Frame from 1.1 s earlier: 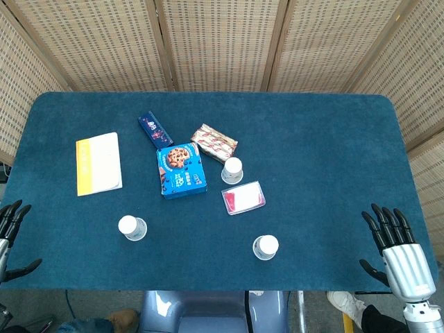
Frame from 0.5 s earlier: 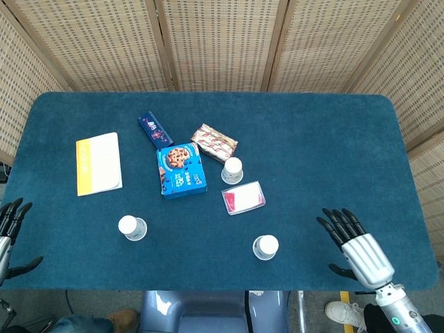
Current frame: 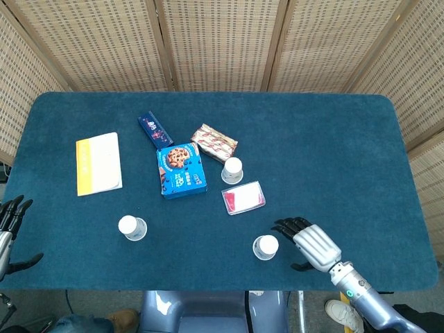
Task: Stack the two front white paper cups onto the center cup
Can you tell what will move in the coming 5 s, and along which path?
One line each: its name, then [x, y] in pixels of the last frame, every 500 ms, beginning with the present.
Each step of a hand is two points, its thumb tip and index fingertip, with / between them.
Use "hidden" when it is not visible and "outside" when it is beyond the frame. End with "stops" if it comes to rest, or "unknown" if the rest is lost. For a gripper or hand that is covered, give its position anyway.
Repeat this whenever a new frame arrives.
white paper cup: [266, 247] [266, 247] [262, 238] [254, 219] [234, 171] [230, 162] [233, 169] stops
left robot hand: [43, 254]/[33, 200] [44, 254]/[34, 200] [44, 252]/[35, 198] [44, 249]/[34, 195] [40, 241]/[26, 189] [38, 239]/[23, 188] [37, 240]/[22, 188] [40, 241]/[25, 189] [69, 234]/[72, 184] [108, 235]/[130, 198] [121, 239]/[143, 211]
right robot hand: [291, 266]/[271, 228] [271, 259]/[254, 231] [262, 247]/[250, 226] [254, 228]/[245, 211] [231, 180]/[223, 161] [225, 169]/[219, 153] [234, 176]/[221, 142] [244, 180]/[225, 133] [311, 199]/[293, 157] [341, 240]/[332, 194] [346, 241]/[340, 194]

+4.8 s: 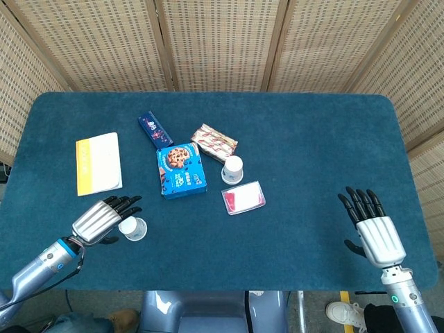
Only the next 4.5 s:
white paper cup: [132, 228] [132, 227] [132, 221] [164, 179] [219, 161] [229, 163] [235, 164] [233, 167] stops
left robot hand: [118, 239]/[142, 209] [126, 240]/[145, 214] [128, 232]/[138, 215] [159, 191]/[169, 172] [216, 170]/[228, 153] [226, 171]/[240, 153] [235, 172]/[250, 150] [224, 171]/[252, 128] [146, 197]/[152, 150] [73, 222]/[58, 170]
right robot hand: [345, 241]/[339, 195] [348, 240]/[343, 193] [349, 239]/[346, 192] [352, 236]/[350, 188] [360, 230]/[362, 181] [364, 228]/[368, 179] [367, 227]/[373, 178] [368, 228]/[374, 178] [366, 228]/[372, 179] [364, 229]/[369, 179]

